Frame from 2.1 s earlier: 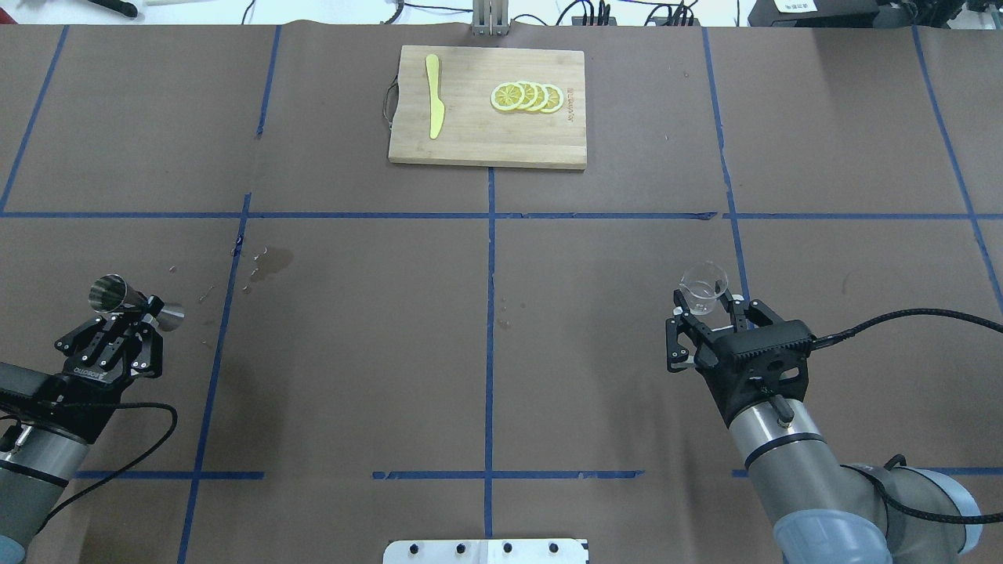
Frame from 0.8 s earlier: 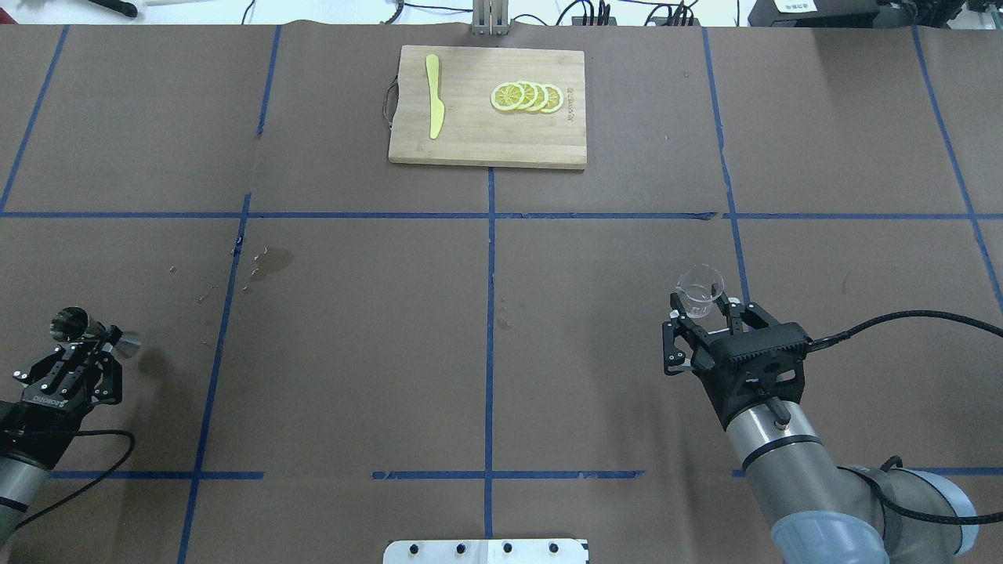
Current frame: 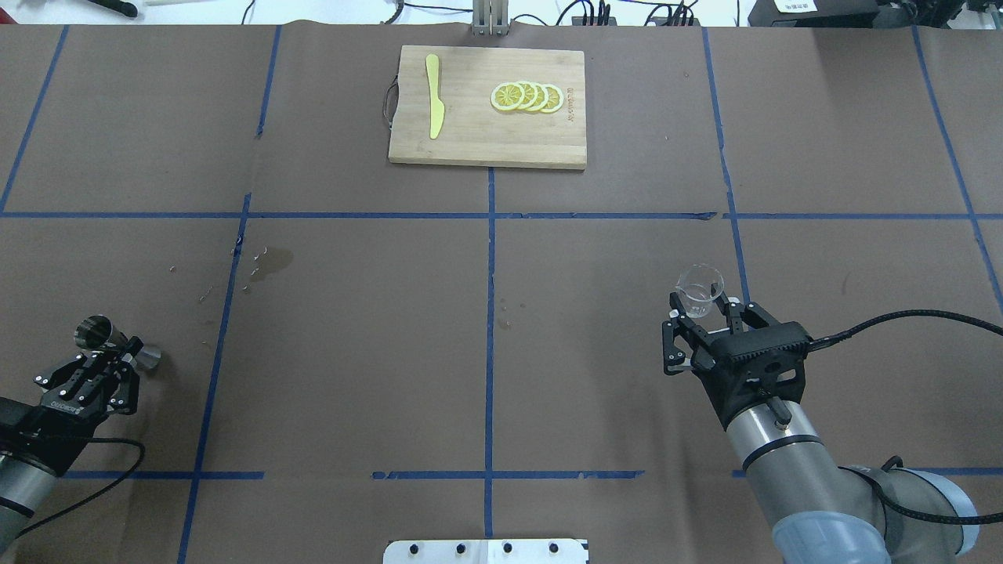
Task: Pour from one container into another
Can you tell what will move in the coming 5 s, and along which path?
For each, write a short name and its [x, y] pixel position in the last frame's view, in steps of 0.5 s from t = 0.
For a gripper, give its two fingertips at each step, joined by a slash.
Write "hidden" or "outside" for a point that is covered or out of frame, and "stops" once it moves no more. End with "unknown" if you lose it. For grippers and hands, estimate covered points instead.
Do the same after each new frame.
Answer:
robot's left gripper: [156, 365]/[168, 369] [158, 367]/[170, 370] [161, 369]/[172, 373] [164, 371]/[175, 375] [164, 372]/[176, 375] [148, 371]/[186, 383] [139, 372]/[189, 389] [133, 371]/[184, 388] [139, 384]/[186, 405] [131, 394]/[175, 419] [133, 413]/[172, 443]

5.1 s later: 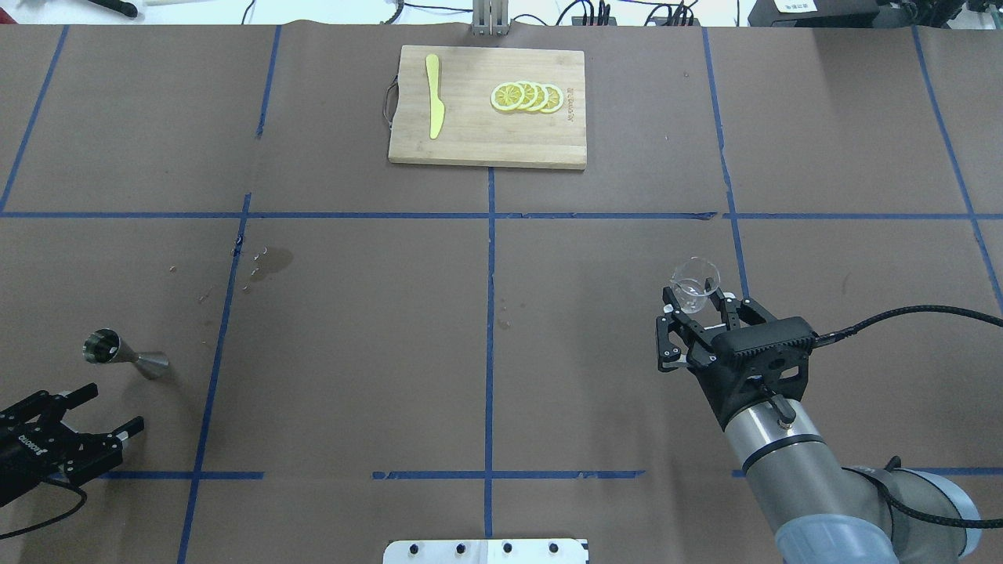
clear glass beaker: [694, 285] [694, 285] [694, 287] [703, 297] [728, 311] [755, 319] [756, 322] [752, 327] [754, 329] [757, 330] [766, 336]
robot's left gripper: [129, 417]/[169, 447] [74, 422]/[114, 453] [25, 381]/[70, 404] [13, 279]/[64, 301] outside/[15, 233] outside outside stops
robot's right gripper: [668, 288]/[705, 281] [667, 288]/[705, 281] [669, 291]/[706, 284] [675, 298]/[710, 294] [704, 310]/[736, 309] [730, 318]/[760, 316] [727, 324]/[757, 322] [726, 328]/[756, 326] [728, 329]/[758, 326] [731, 328]/[761, 326] [725, 332]/[773, 328]

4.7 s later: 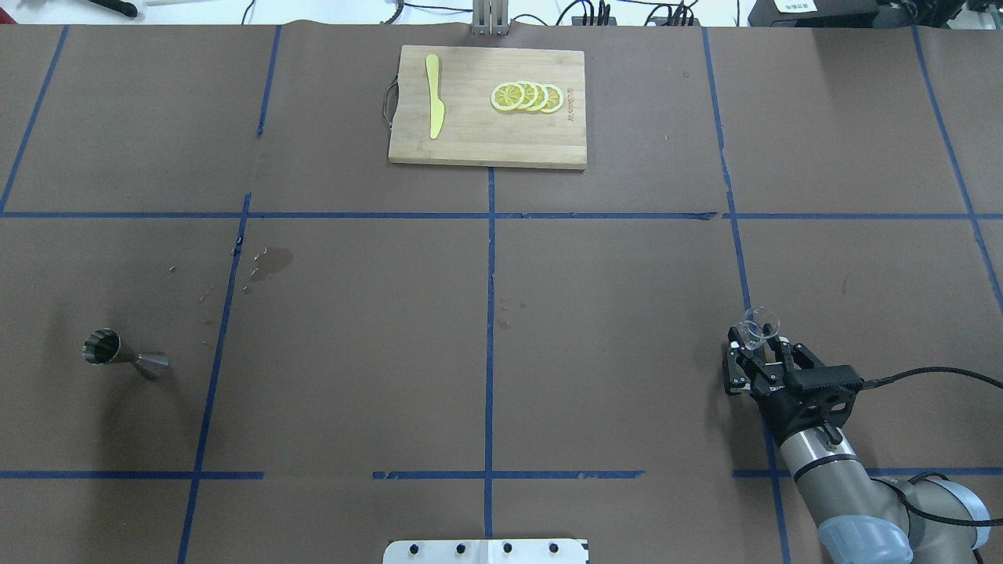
robot's right gripper: [732, 328]/[762, 326] [722, 334]/[778, 329] [726, 339]/[783, 333] [739, 379]/[793, 369] [790, 400]/[846, 386] [848, 377]/[906, 362] [936, 329]/[993, 313] outside outside outside outside

